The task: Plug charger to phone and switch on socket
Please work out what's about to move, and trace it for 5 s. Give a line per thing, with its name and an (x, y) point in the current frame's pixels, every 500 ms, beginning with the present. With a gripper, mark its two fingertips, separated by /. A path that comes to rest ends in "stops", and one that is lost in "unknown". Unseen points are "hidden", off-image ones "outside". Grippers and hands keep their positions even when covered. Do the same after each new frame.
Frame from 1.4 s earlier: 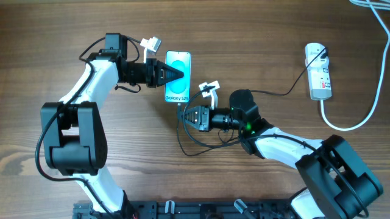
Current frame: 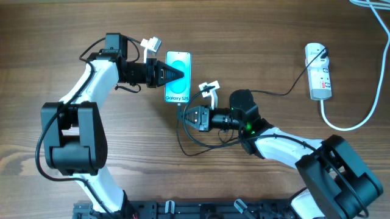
blue Galaxy smartphone: (178, 77) (180, 78) (182, 78) (184, 78) (184, 77) (184, 75) (184, 74) (183, 71) (182, 69) (182, 68) (186, 76)
robot's left gripper: (183, 75)/(183, 75) (187, 76)/(187, 76) (187, 76)/(187, 76) (189, 77)/(189, 77) (189, 75)/(189, 75) (189, 73)/(189, 73) (189, 72)/(189, 72) (189, 71)/(189, 71) (187, 69)/(187, 69) (187, 68)/(187, 68) (192, 76)/(192, 76)
robot's right gripper: (178, 115)/(178, 115) (178, 115)/(178, 115) (181, 114)/(182, 114) (182, 114)/(182, 114) (182, 112)/(182, 112) (182, 110)/(182, 109) (182, 109)/(182, 109) (182, 107)/(182, 107) (179, 102)/(179, 102) (180, 100)/(181, 100) (186, 69)/(196, 64)

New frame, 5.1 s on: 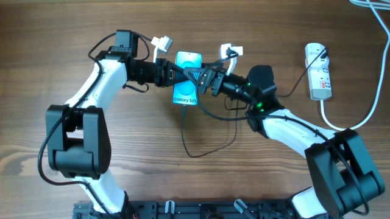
blue Galaxy smartphone: (187, 78) (187, 78) (186, 79) (182, 81) (174, 85) (181, 88) (182, 89) (184, 89) (185, 90) stops
robot's left gripper: (192, 76)/(192, 76) (192, 76)/(192, 76) (192, 77)/(192, 77) (180, 78)/(181, 78) (175, 82)/(176, 82) (181, 86)/(182, 85) (179, 87)/(185, 86) (178, 87)/(187, 85) (177, 88)/(187, 85) (177, 88)/(187, 85) (162, 88)/(186, 81)
robot's right gripper: (185, 70)/(196, 66) (184, 86)/(190, 83) (183, 89)/(192, 85) (189, 96)/(205, 97) (206, 101)/(228, 107) (206, 100)/(229, 105) (207, 99)/(229, 105) (207, 99)/(229, 105) (207, 99)/(229, 105) (207, 99)/(229, 105) (203, 103)/(225, 109)

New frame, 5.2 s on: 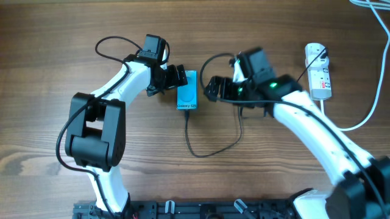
robot's right gripper: (206, 91)/(232, 96) (282, 90)/(315, 101) (311, 94)/(344, 109) (312, 82)/(343, 100) (331, 83)/(356, 105) (322, 73)/(349, 89) (346, 80)/(367, 103) (330, 75)/(348, 97) (330, 72)/(349, 92) (329, 70)/(348, 89) (327, 70)/(346, 88)

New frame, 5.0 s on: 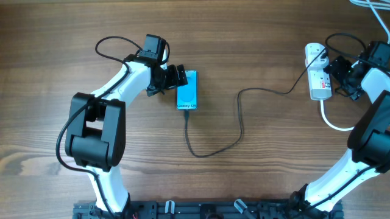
robot's right gripper: (327, 70)/(346, 88) (327, 70)/(346, 89) (324, 70)/(344, 88) (324, 71)/(345, 89) (318, 83)/(340, 100) (325, 74)/(349, 91) (328, 68)/(352, 86) (328, 68)/(352, 86) (328, 68)/(352, 86) (328, 68)/(352, 85) (346, 46)/(375, 65)

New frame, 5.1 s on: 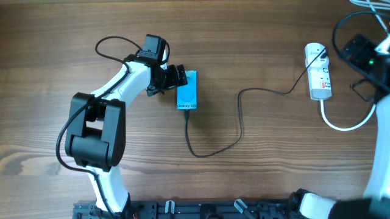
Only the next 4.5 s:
robot's right gripper: (351, 43)/(381, 62) (326, 36)/(360, 51) (289, 53)/(322, 62) (285, 64)/(317, 72) (271, 102)/(298, 109) (270, 111)/(296, 117) (268, 128)/(294, 133) (276, 116)/(303, 120) (281, 111)/(313, 111) (278, 113)/(310, 110)

